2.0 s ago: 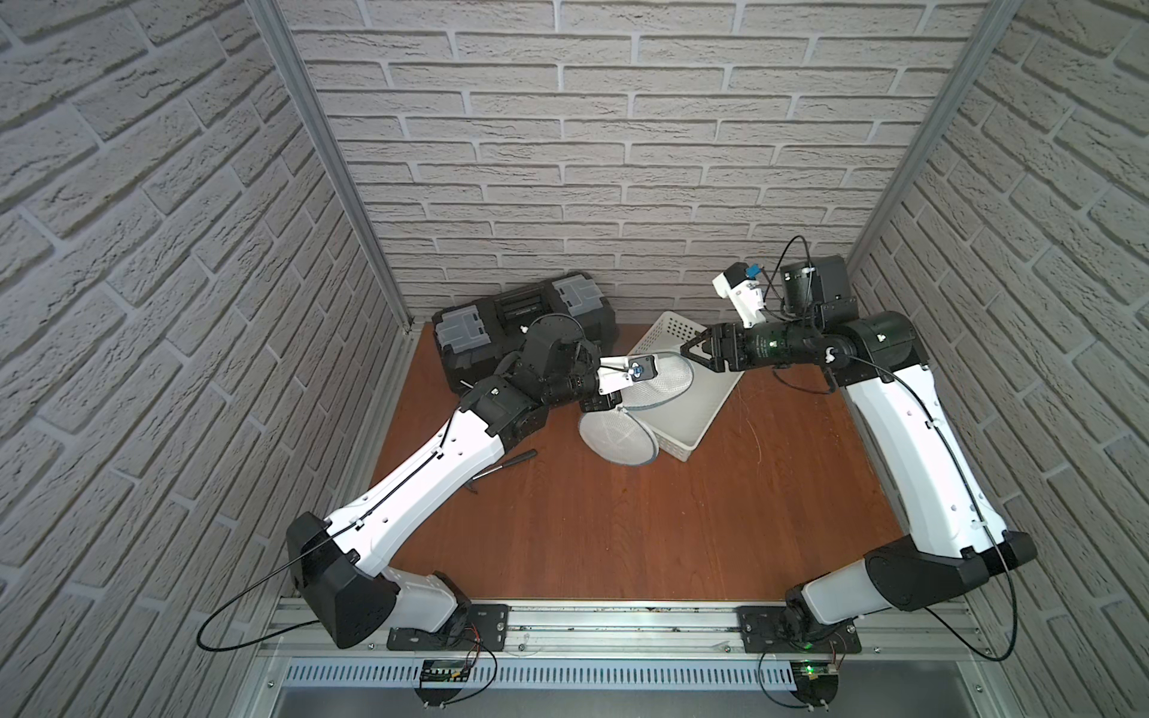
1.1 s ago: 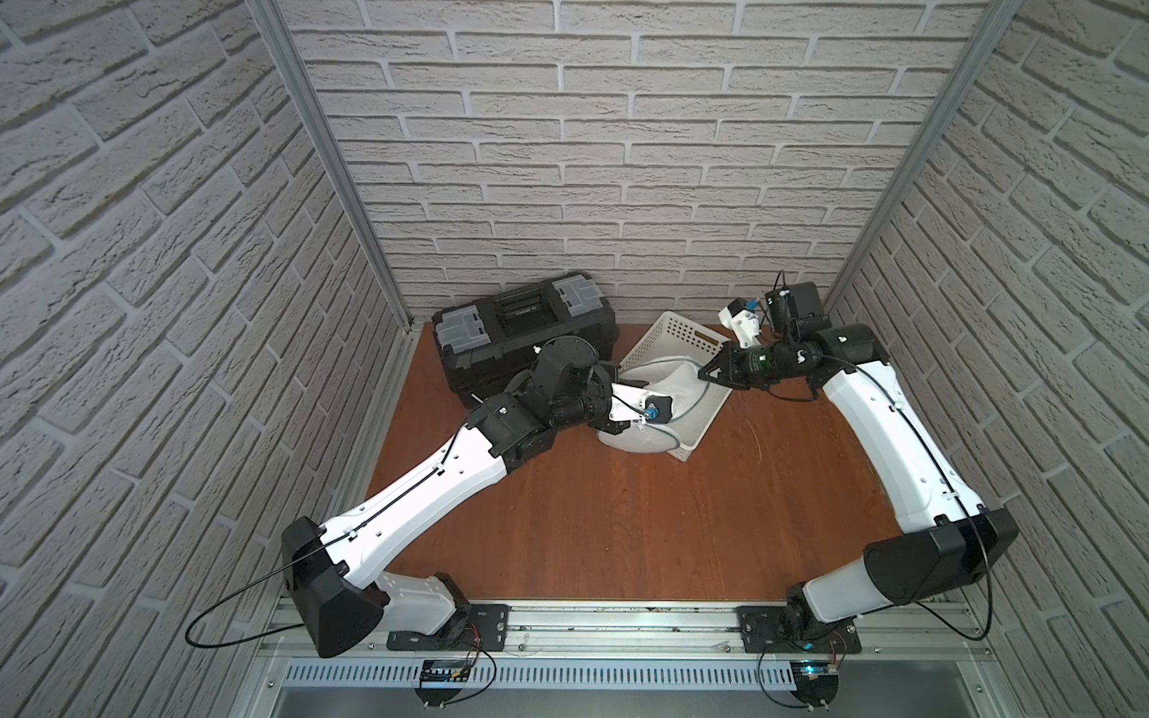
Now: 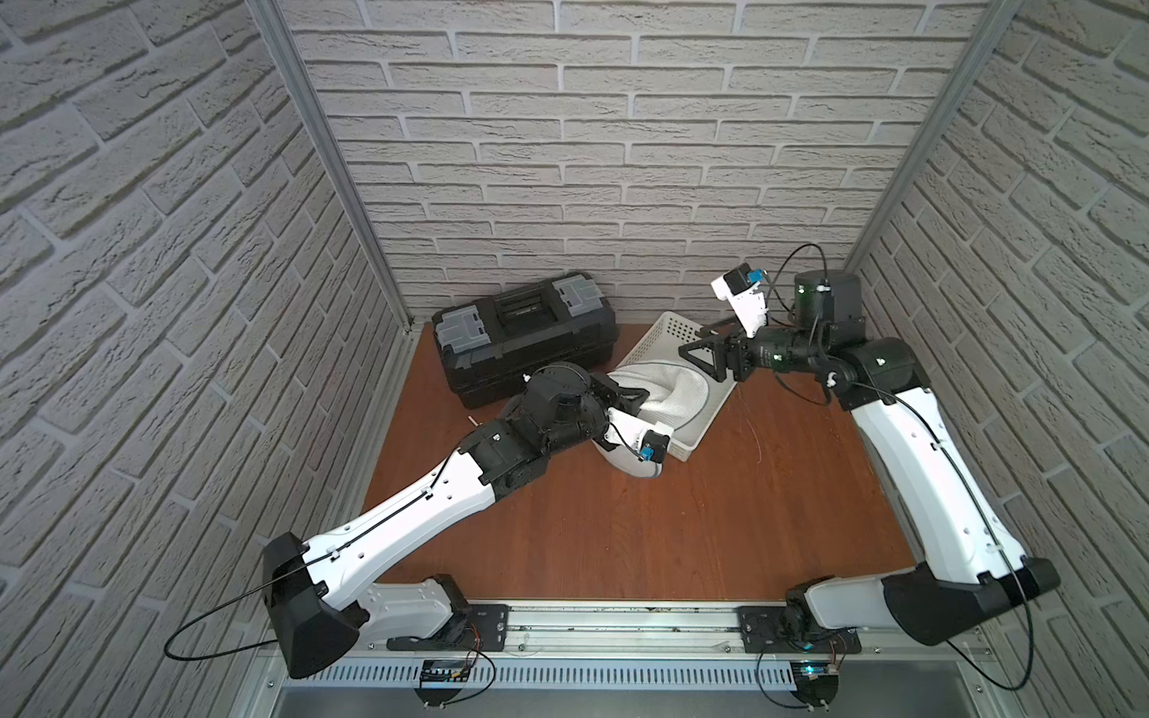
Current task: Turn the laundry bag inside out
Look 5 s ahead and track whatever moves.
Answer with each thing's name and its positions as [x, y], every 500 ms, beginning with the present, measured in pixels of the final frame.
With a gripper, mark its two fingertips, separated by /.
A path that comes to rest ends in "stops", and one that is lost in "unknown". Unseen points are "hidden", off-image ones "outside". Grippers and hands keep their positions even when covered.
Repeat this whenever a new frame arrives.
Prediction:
white mesh laundry bag: [652, 413] [658, 410] [657, 403] [655, 383] [656, 359] [639, 354] [661, 369] [671, 373] [676, 369] [682, 355] [677, 337]
robot's left gripper: [648, 393]/[647, 395] [651, 402]/[650, 404] [652, 406]/[651, 408] [654, 382]/[653, 384] [649, 335]/[649, 336] [636, 330]/[637, 332] [661, 345]/[661, 347] [665, 358]/[665, 360] [666, 355]/[664, 368] [649, 349]/[653, 402] [572, 360]/[612, 352]
robot's right gripper: [682, 350]/[704, 333] [664, 377]/[682, 357] [684, 357]/[687, 355] [679, 397]/[681, 398] [679, 364]/[681, 369] [700, 363]/[702, 366] [710, 314]/[725, 343] [687, 327]/[695, 358] [686, 335]/[687, 338] [695, 311]/[695, 313] [694, 292]/[695, 293]

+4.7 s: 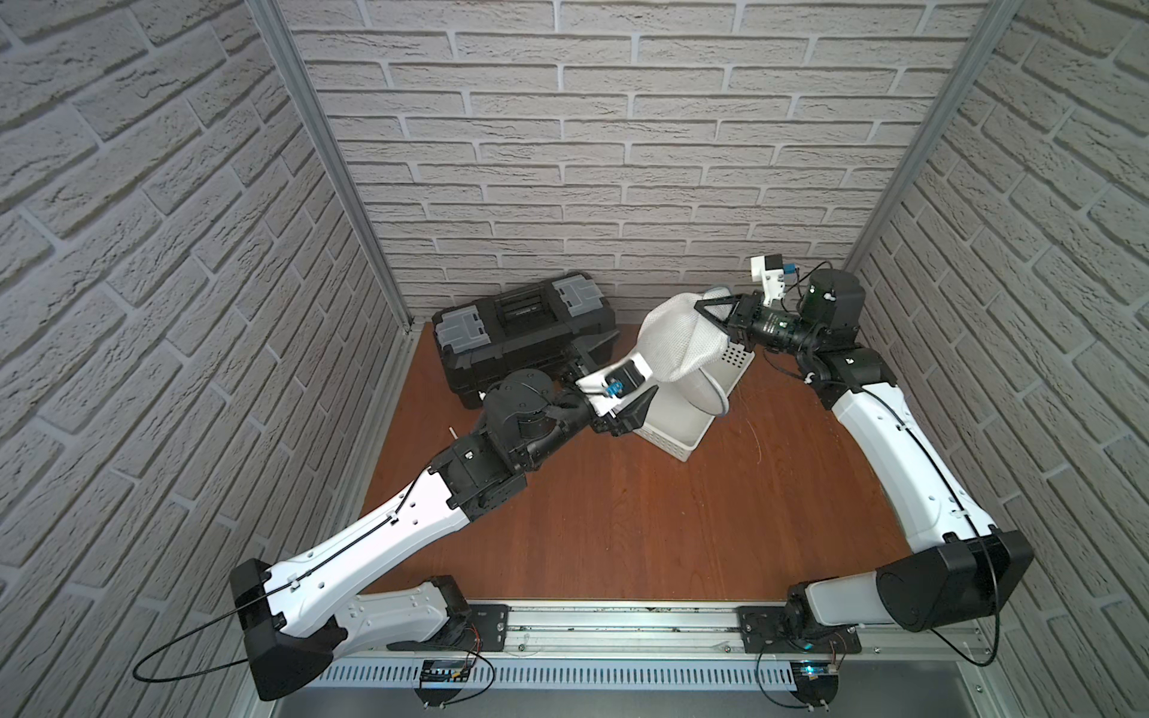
white mesh laundry bag: [684, 346] [672, 331] [660, 326] [651, 322] [653, 327] [658, 334] [657, 334] [654, 330] [657, 326] [655, 343] [657, 345]
robot's left gripper: [615, 332]/[652, 385] [584, 370]/[606, 344] [638, 348]/[641, 317] [646, 327]/[645, 313] [647, 325]/[647, 324] [650, 329]/[651, 328] [651, 330]/[652, 329] [663, 323]/[663, 322] [659, 320]/[659, 319] [660, 329]/[660, 328] [660, 330]/[661, 329]
robot's right gripper: [698, 305]/[698, 306] [690, 287]/[691, 289] [673, 287]/[673, 289] [668, 286]/[669, 287] [685, 301]/[695, 320] [708, 306]/[717, 326] [705, 321]/[706, 323] [671, 369]/[671, 371] [716, 343]/[729, 363] [717, 313]/[727, 331] [687, 322]/[690, 335]

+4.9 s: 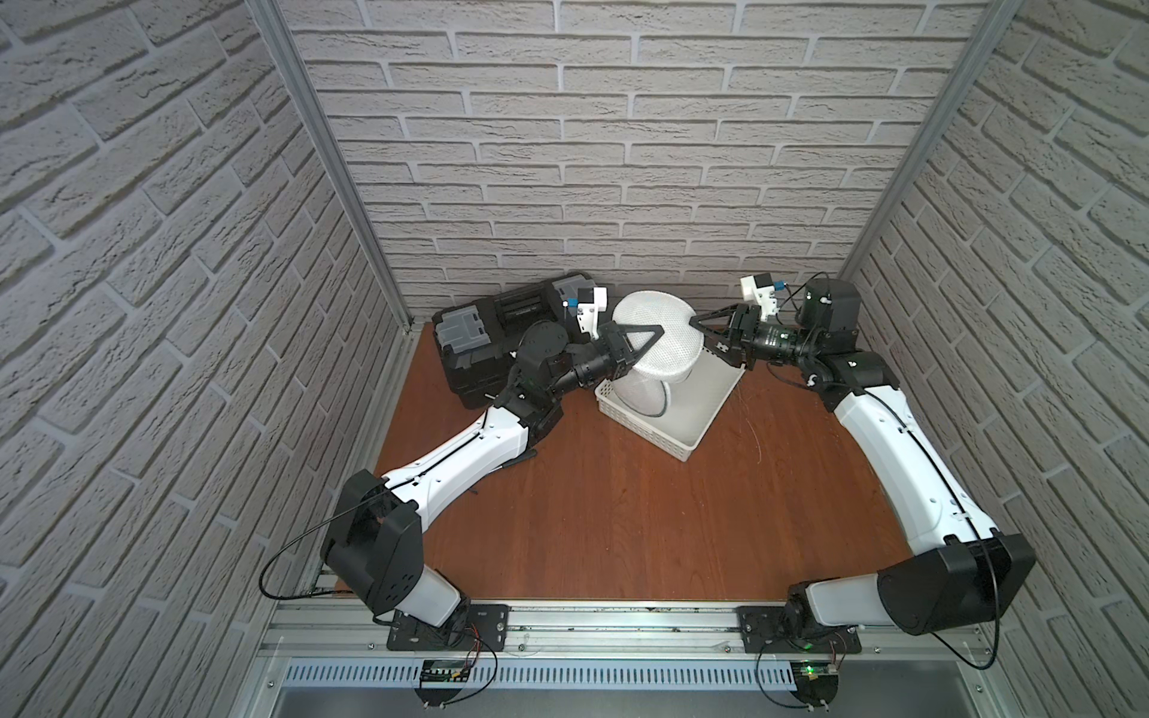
white mesh laundry bag: [655, 345] [664, 347] [675, 348] [677, 337] [680, 332] [674, 343] [653, 353] [618, 368] [595, 396] [588, 409] [586, 421]
robot's left gripper: [660, 330]/[661, 329] [656, 327]/[658, 324] [565, 379]/[588, 363] [619, 361]/[641, 399] [647, 320]/[657, 356] [652, 314]/[652, 318] [633, 312]/[634, 314] [583, 325]/[584, 327] [566, 362]/[567, 364] [568, 376]/[570, 378] [567, 376]/[572, 380]
robot's right gripper: [691, 321]/[695, 336] [683, 325]/[684, 326] [691, 316]/[691, 319] [690, 306]/[690, 308] [692, 300]/[692, 302] [698, 297]/[698, 300] [719, 275]/[733, 292] [678, 379]/[700, 365] [610, 460]/[627, 429] [586, 446]/[598, 413] [581, 428]/[583, 424]

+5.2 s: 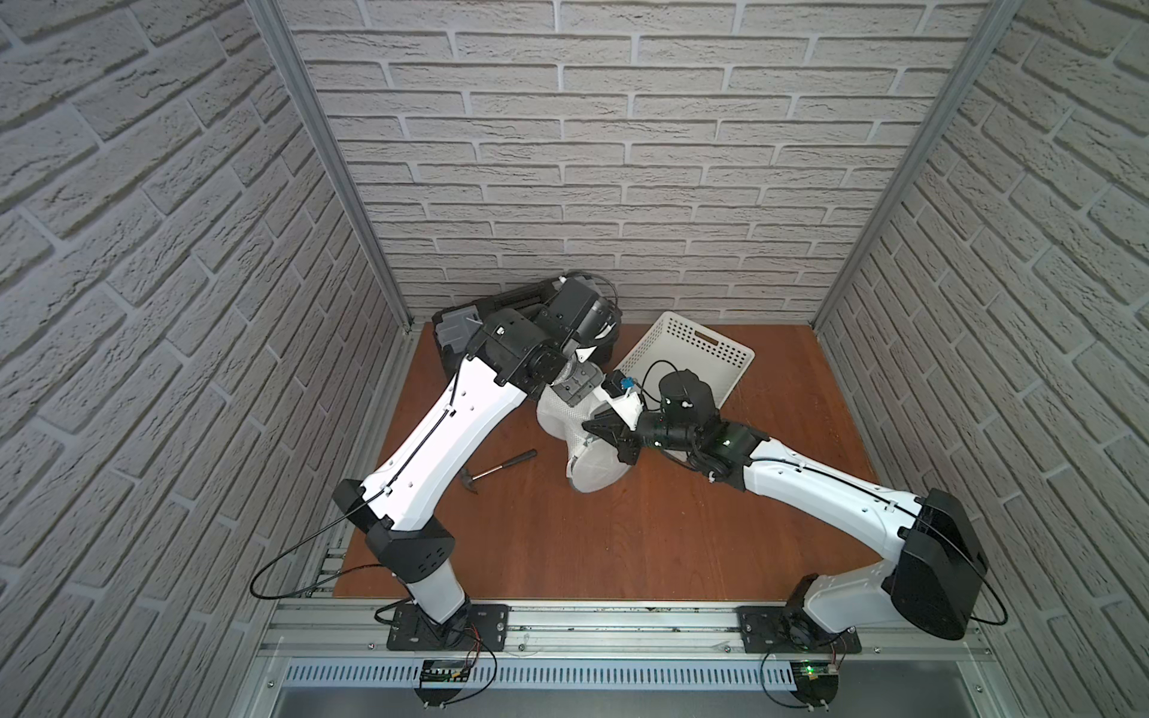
white mesh laundry bag: [585, 427] [618, 393] [619, 398] [623, 375] [614, 364] [614, 377] [614, 390] [614, 404] [618, 411] [618, 415] [603, 412]
robot's left gripper: [548, 344]/[581, 379] [545, 330]/[580, 363] [581, 367]/[607, 415] [600, 372]/[613, 404] [606, 381]/[607, 384] [591, 363]/[593, 365] [604, 376]/[605, 377] [612, 388]/[613, 389] stops
robot's right gripper: [583, 426]/[584, 424] [614, 369]/[616, 368] [621, 359]/[622, 359] [614, 362]/[616, 362] [616, 357]/[617, 357] [648, 348]/[682, 339] [631, 400]/[648, 363] [624, 391]/[637, 353] [615, 387]/[626, 349] [619, 366]/[632, 336] [632, 389]/[645, 357]

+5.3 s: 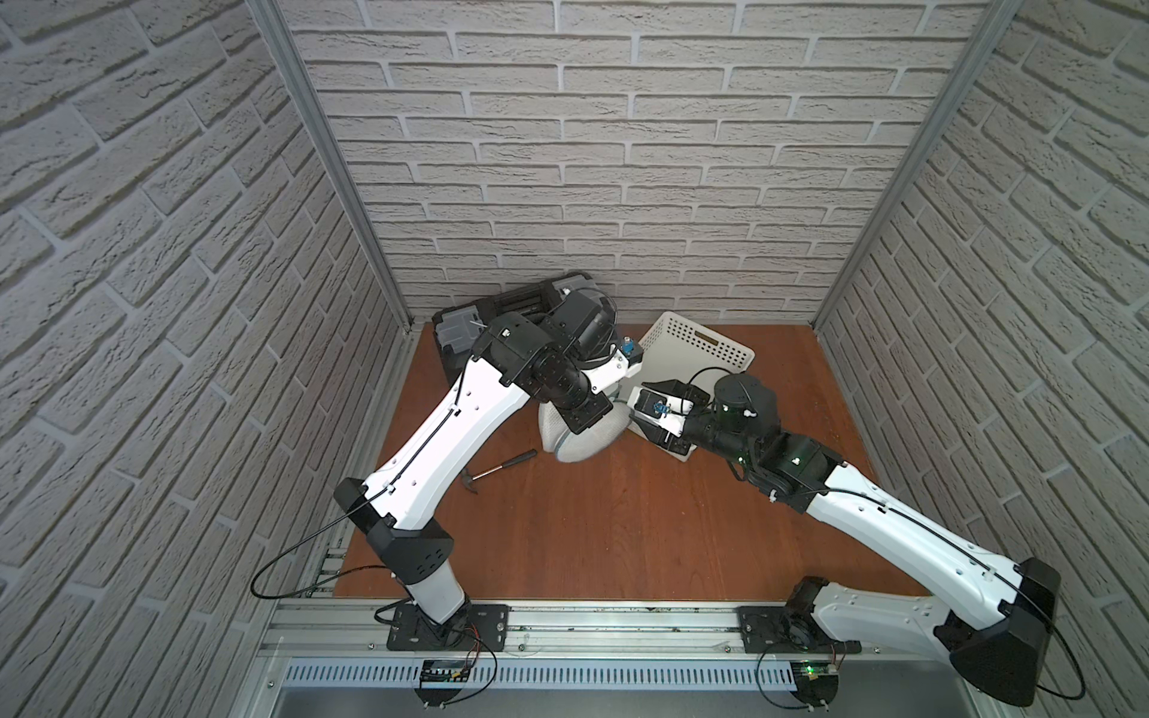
white mesh laundry bag: [587, 415] [585, 420] [587, 415] [591, 417] [591, 418] [590, 417] [589, 415] [588, 413] [594, 416] [605, 421] [618, 425]
robot's right gripper: [630, 416]/[643, 386] [608, 413]/[623, 384] [611, 401]/[627, 375] [620, 394]/[636, 370] [617, 399]/[633, 372] [613, 399]/[622, 383] [615, 394]/[620, 385] [617, 392]/[621, 387] [629, 399]/[632, 395] [633, 404]/[635, 401] [669, 406]/[670, 403]

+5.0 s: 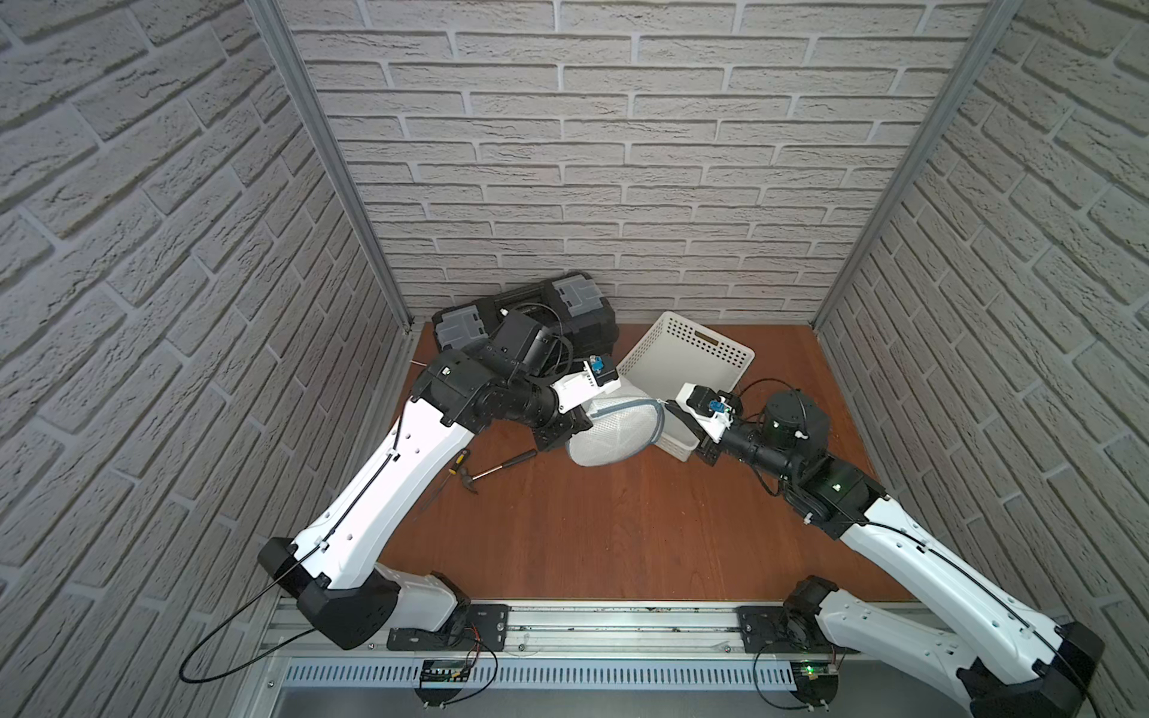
white mesh laundry bag: [616, 425] [646, 415] [646, 424] [646, 448] [634, 486] [627, 490] [623, 451] [613, 425] [606, 412] [606, 400] [603, 411]
robot's left gripper: [586, 423]/[588, 426] [568, 420]/[581, 450] [593, 402]/[608, 439] [590, 386]/[601, 423] [617, 409]/[617, 451] [626, 437]/[623, 470] [621, 450]/[621, 457] [604, 441]/[604, 443] [590, 418]/[590, 420] [591, 384]/[592, 387] [576, 373]/[589, 402]
robot's right gripper: [668, 405]/[670, 402] [674, 405]/[676, 402] [661, 394]/[662, 391] [645, 417]/[646, 414] [641, 448]/[641, 444] [640, 445]/[640, 442] [639, 441]/[639, 437] [654, 436]/[654, 433] [672, 435]/[672, 432] [657, 432]/[657, 429] [663, 419]/[664, 416]

